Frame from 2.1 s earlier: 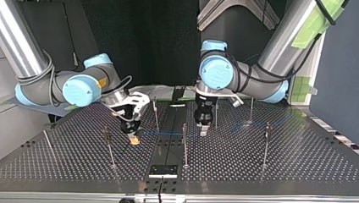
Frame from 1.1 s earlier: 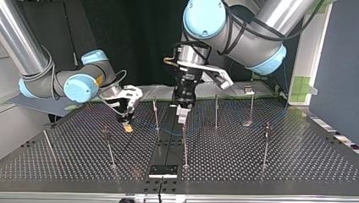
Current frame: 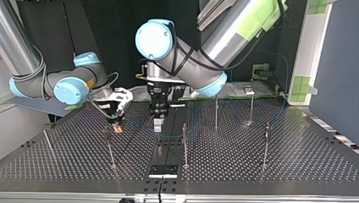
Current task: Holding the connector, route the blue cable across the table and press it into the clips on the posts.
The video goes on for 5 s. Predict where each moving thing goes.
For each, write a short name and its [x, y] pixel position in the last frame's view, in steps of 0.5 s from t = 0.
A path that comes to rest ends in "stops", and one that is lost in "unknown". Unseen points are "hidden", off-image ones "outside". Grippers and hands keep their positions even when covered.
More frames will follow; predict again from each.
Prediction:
blue cable with connector: [231, 109] [230, 107] [230, 107] [230, 107] [230, 106] [229, 105] [229, 103] [228, 101] [228, 100] [225, 102] [217, 106]
robot's left gripper: [159, 127] [160, 131] [163, 137] [164, 143] [163, 143] [163, 137] [164, 124] [165, 115] [167, 107] [167, 94] [170, 87]
robot's right gripper: [122, 125] [121, 125] [121, 126] [121, 127] [121, 127] [121, 126] [122, 119] [125, 112] [128, 105] [131, 104] [130, 102]

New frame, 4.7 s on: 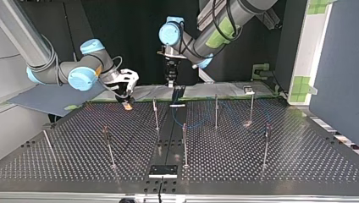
blue cable with connector: [220, 105] [215, 106] [210, 107] [208, 107] [207, 108] [206, 109] [205, 109] [203, 109] stops
robot's left gripper: [171, 87] [168, 92] [171, 100] [169, 107] [173, 113] [169, 114] [165, 107] [157, 98] [137, 93] [134, 88] [135, 95]
robot's right gripper: [130, 103] [131, 102] [125, 104] [117, 107] [110, 110] [109, 111] [109, 111] [106, 112] [99, 115] [99, 114] [102, 112]

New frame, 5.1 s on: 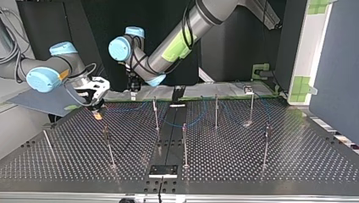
blue cable with connector: [201, 109] [201, 109] [201, 110] [200, 110] [199, 110] [195, 111] [192, 112] [191, 113] [190, 114] [188, 115] [187, 115]
robot's left gripper: [135, 97] [136, 106] [142, 114] [139, 113] [137, 112] [135, 114] [120, 118] [115, 122] [122, 133] [127, 141] [127, 141]
robot's right gripper: [102, 112] [102, 113] [100, 113] [100, 113] [100, 114] [92, 124] [83, 129] [83, 131] [85, 132] [80, 135] [76, 136]

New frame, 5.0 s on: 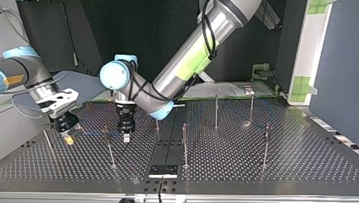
robot's left gripper: [127, 141] [123, 134] [120, 123] [112, 121] [123, 116] [122, 116] [128, 113] [136, 104] [143, 93] [150, 86] [172, 88]

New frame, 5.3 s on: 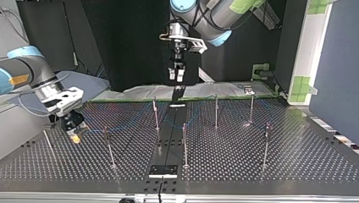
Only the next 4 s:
robot's left gripper: [177, 79] [184, 66] [191, 55] [195, 42] [198, 37] stops

